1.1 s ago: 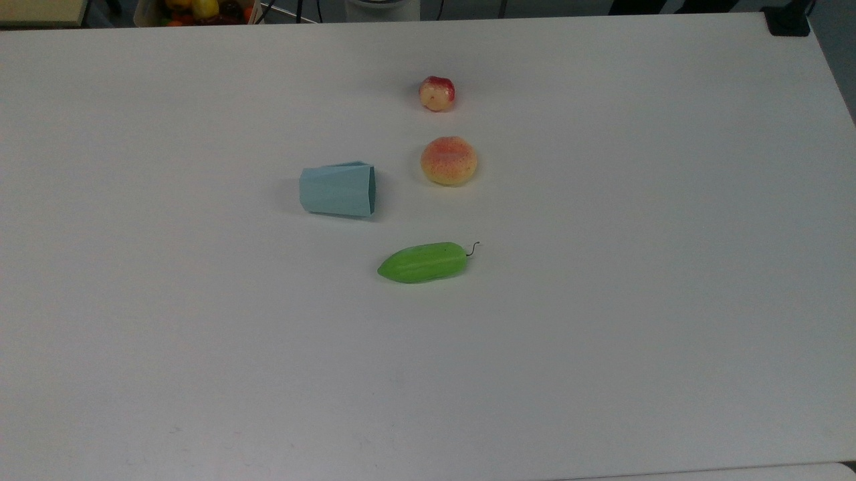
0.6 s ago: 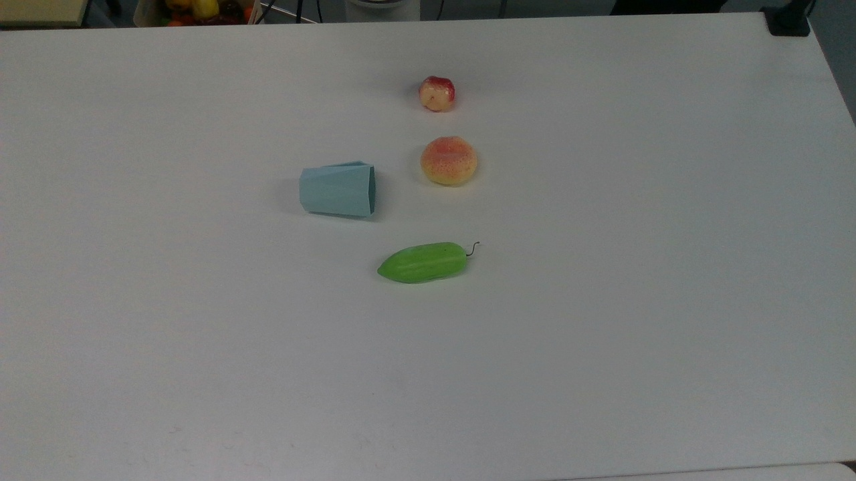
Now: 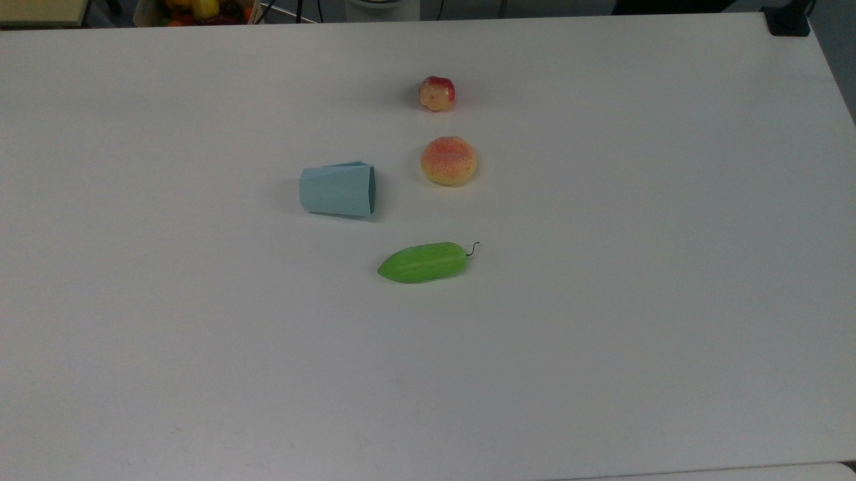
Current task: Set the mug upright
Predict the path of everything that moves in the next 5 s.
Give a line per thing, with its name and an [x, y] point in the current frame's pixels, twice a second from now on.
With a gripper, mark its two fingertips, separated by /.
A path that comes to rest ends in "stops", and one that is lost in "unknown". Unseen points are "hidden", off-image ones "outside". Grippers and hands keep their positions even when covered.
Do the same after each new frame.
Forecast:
light blue hexagonal mug: [337, 190] [337, 190] [337, 190] [337, 190] [337, 190] [337, 190] [344, 183] [348, 160] [271, 135] [244, 156] [231, 191]
gripper: outside [321, 19]/[396, 37] [372, 103]/[434, 134] [372, 159]/[425, 187] [344, 170]/[392, 196] [319, 174]/[352, 193] [321, 176]/[329, 181] [330, 161]/[335, 162] [246, 144]/[252, 144] [219, 174]/[224, 173] [209, 207]/[214, 206]

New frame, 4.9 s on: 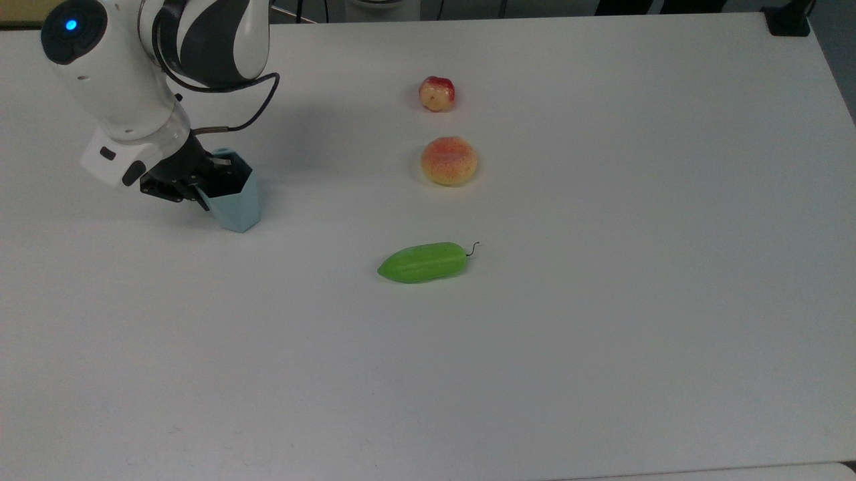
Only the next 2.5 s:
gripper: [209, 207]/[214, 206] [197, 209]/[226, 204] [170, 194]/[237, 185] [172, 55]/[247, 54] outside outside

